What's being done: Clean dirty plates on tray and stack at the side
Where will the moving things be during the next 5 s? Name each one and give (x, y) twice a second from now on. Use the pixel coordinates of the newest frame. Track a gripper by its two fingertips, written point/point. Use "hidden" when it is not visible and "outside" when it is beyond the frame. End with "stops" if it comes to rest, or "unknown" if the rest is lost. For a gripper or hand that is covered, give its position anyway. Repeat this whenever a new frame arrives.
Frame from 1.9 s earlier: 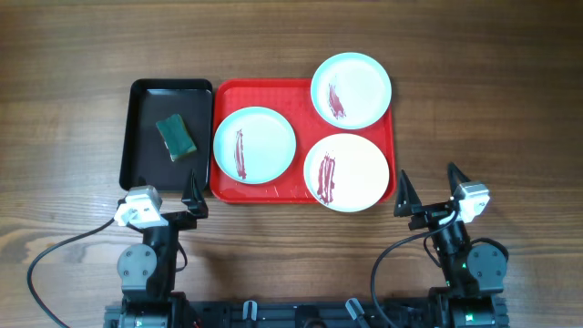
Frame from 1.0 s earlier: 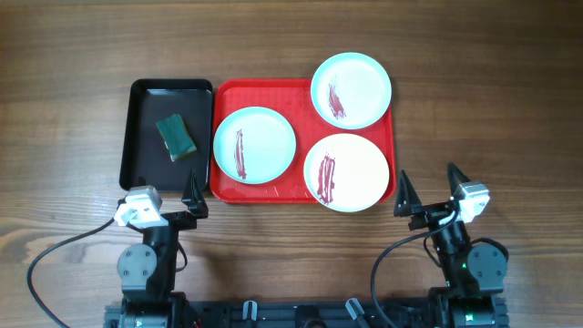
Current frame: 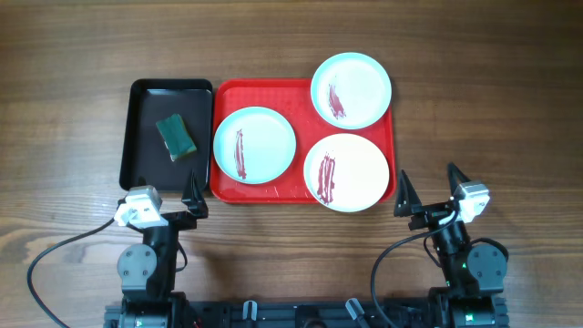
robot's left gripper: (144, 177)/(190, 171) (144, 177)/(190, 171) (151, 175)/(196, 171) (156, 164)/(202, 168) (153, 149)/(200, 142) (154, 140)/(202, 125) (152, 137)/(199, 121) (122, 142)/(166, 117) (130, 145)/(173, 122) (132, 140)/(170, 117) (148, 135)/(178, 116)
robot's right gripper: (402, 171)/(448, 164) (402, 171)/(448, 164) (396, 173)/(441, 163) (394, 166)/(439, 146) (378, 138)/(417, 125) (362, 105)/(393, 109) (284, 117)/(319, 114) (283, 124)/(304, 122) (291, 135)/(296, 134) stops

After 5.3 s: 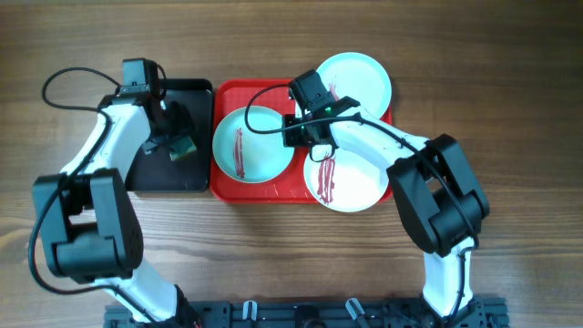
green sponge: (176, 137) (178, 137) (179, 137) (189, 133) (205, 127) (222, 121) (239, 135) (250, 133) (250, 131) (250, 144) (270, 146)
robot's left gripper: (163, 139)/(190, 126) (173, 139)/(184, 134) (179, 141)/(180, 140) (178, 142)/(178, 142) (177, 133)/(177, 133) (220, 118)/(221, 118) (234, 141)/(235, 141) (264, 138)/(264, 138) (238, 131)/(238, 131) (260, 155)/(261, 155) (283, 159)/(283, 159)

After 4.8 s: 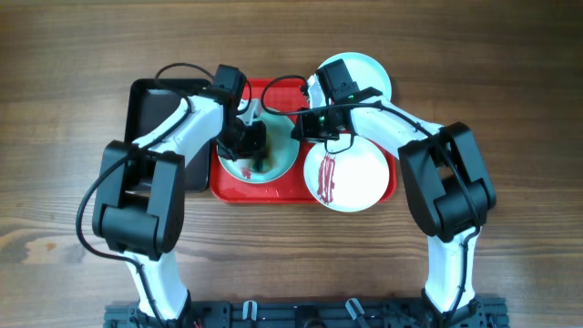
green sponge: (259, 148) (282, 141) (263, 130) (247, 139) (262, 138) (235, 145) (250, 161) (247, 160) hidden (220, 103) (215, 109)
robot's left gripper: (264, 155)/(264, 155) (290, 143)/(290, 143) (251, 120)/(251, 120) (245, 155)/(245, 154) (266, 141)/(266, 141) (229, 149)/(229, 149) (245, 163)/(245, 163) (244, 163)/(244, 163) (232, 125)/(232, 124) (225, 105)/(225, 105) (218, 109)/(218, 109)

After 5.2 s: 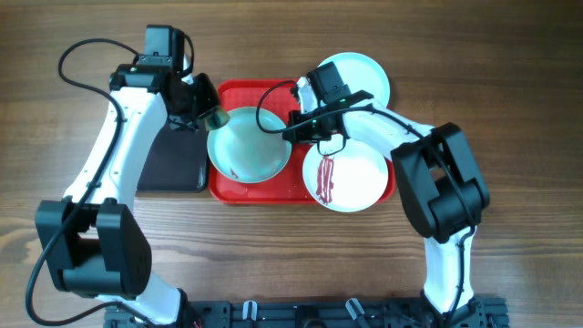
light teal plate: (250, 145) (265, 147) (291, 108) (291, 88) (291, 75) (288, 77) (280, 98) (269, 124) (263, 135) stops
light blue stained plate: (350, 90) (350, 90) (350, 90) (350, 90) (350, 90) (350, 90) (350, 90) (350, 90) (350, 90) (339, 95) (336, 97)
robot's right gripper: (285, 138)/(285, 138) (305, 136)/(305, 136) (331, 104)/(332, 104) (334, 91)/(334, 91) (325, 73)/(326, 73) (318, 75)/(318, 75) (312, 102)/(313, 102) (304, 125)/(305, 125) (284, 105)/(303, 100) (291, 113)/(304, 107) (288, 100)/(301, 94)

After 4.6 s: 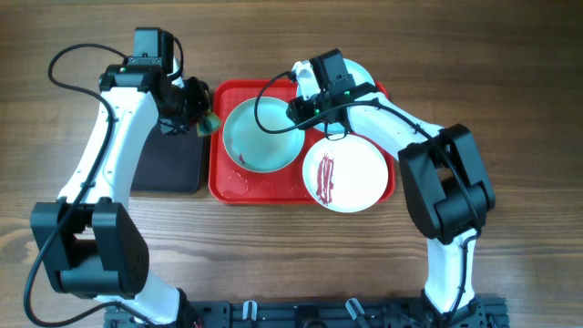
green sponge: (203, 118) (203, 118) (203, 118) (203, 118) (205, 117) (219, 120) (235, 125) (236, 122) (237, 107) (250, 119) (257, 132)
light teal plate: (263, 135) (263, 135) (263, 135) (263, 135) (262, 130) (260, 126) stops
robot's left gripper: (204, 114)/(204, 114) (204, 114)/(204, 114) (204, 114)/(204, 114) (204, 114)/(204, 113) (204, 114)/(204, 114) (224, 127)/(224, 127) (235, 121)/(235, 121) (235, 125)/(235, 125) (232, 102)/(232, 102) (234, 121)/(234, 121) (266, 133)/(266, 133)
robot's right gripper: (290, 113)/(303, 107) (285, 96)/(299, 89) (276, 100)/(290, 89) (281, 111)/(293, 102) (297, 119)/(297, 119) (298, 125)/(298, 126) stops

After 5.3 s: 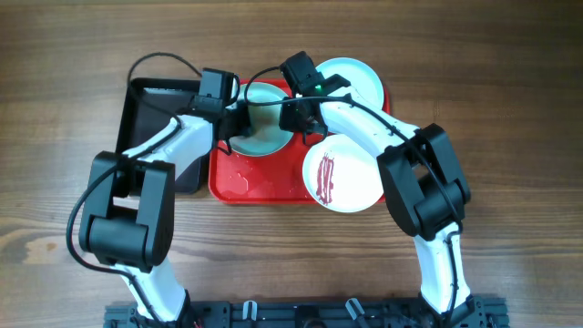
green sponge: (242, 120) (240, 132) (269, 136) (243, 128) (220, 139) (191, 149) (176, 146) stops
light teal plate: (257, 119) (259, 126) (259, 125) (257, 124) (256, 130) (276, 119) (284, 101) (284, 91) (283, 90) (279, 99) (275, 120)
robot's left gripper: (240, 120)/(241, 120) (242, 135)/(242, 135) (272, 141)/(272, 141) (241, 137)/(241, 137) (217, 145)/(217, 145) (185, 144)/(185, 144) (169, 142)/(169, 142) stops
robot's right gripper: (297, 124)/(297, 124) (298, 124)/(298, 124) (298, 124)/(299, 124) (297, 124)/(297, 124) (295, 131)/(295, 131) (316, 106)/(316, 106) (320, 99)/(320, 99) (322, 89)/(322, 89) (311, 87)/(312, 87) (305, 93)/(305, 93) (303, 105)/(303, 105)

